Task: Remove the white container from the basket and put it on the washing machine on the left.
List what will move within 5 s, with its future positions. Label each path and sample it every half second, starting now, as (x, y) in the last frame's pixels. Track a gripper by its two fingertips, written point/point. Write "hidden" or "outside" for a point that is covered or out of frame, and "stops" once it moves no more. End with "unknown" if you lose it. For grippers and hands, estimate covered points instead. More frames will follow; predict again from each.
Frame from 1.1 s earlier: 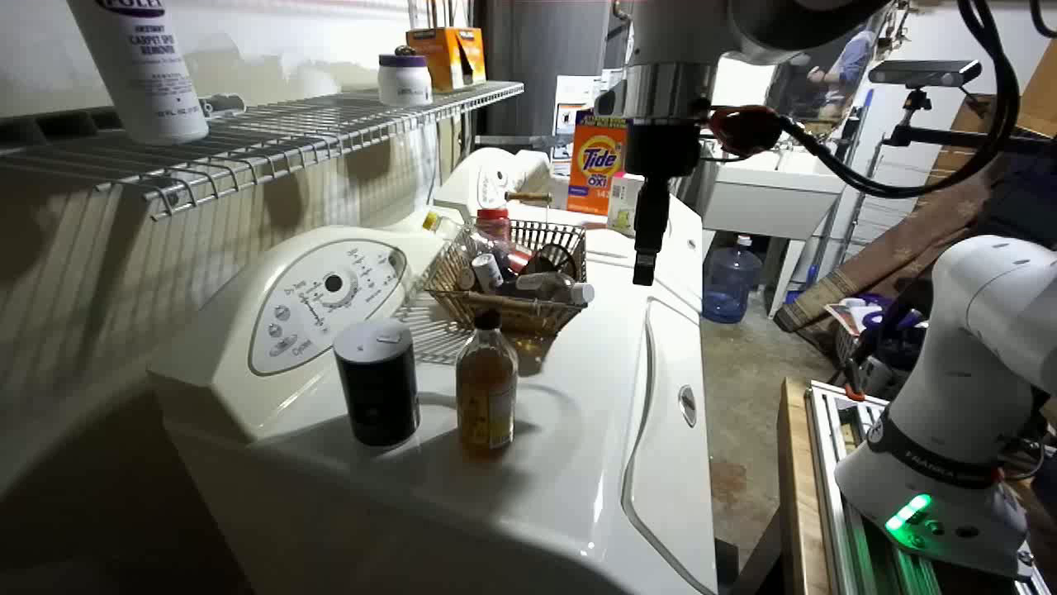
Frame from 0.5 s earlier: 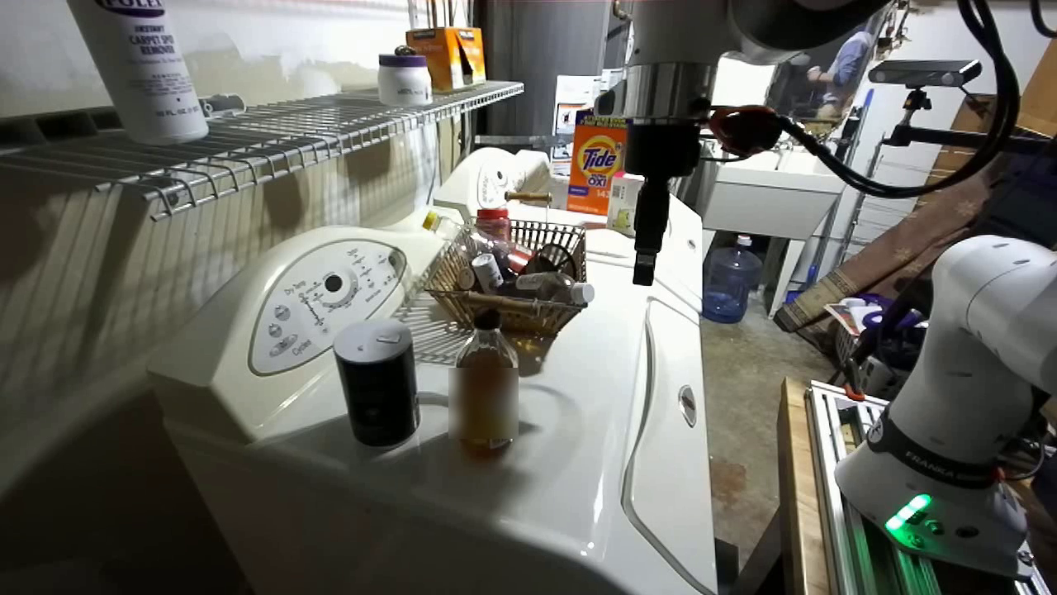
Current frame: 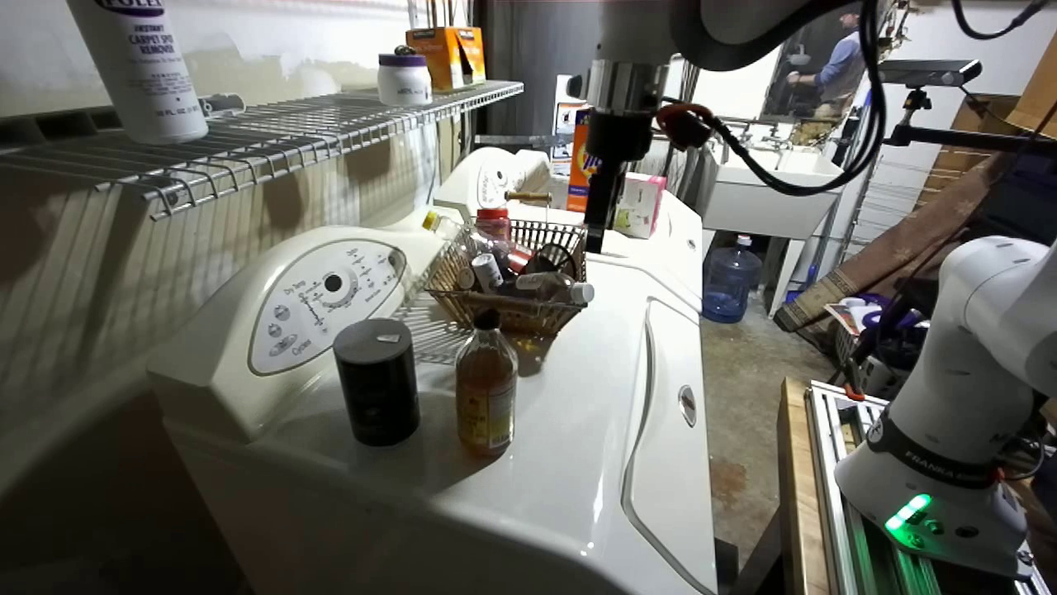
small white container: (489, 276) (489, 276) (489, 276) (489, 276) (489, 276) (489, 276) (489, 277) (481, 266) (477, 233) (499, 166) (561, 161)
gripper: (606, 229)/(594, 251) (542, 215)/(515, 234) (499, 223)/(458, 239) (503, 247)/(459, 265) (512, 251)/(471, 271) (510, 256)/(477, 274) (502, 257)/(470, 277) (489, 262)/(471, 275) (469, 204)/(448, 215) (502, 143)/(479, 149) (599, 114)/(578, 115)

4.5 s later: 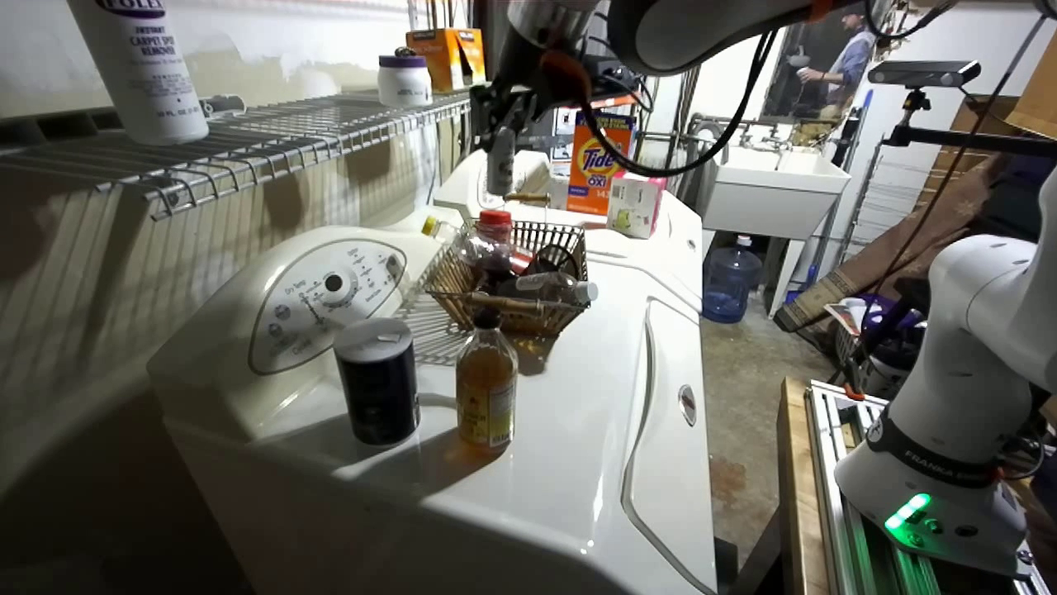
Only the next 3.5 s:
small white container: (500, 162) (566, 161) (631, 160) (632, 219) (624, 251) (621, 265) stops
gripper: (507, 141)/(485, 146) (605, 114)/(584, 114) (642, 148)/(623, 145) (641, 208)/(623, 206) (631, 238)/(615, 240) (626, 250)/(611, 254) (624, 241)/(600, 250) (617, 192)/(588, 204)

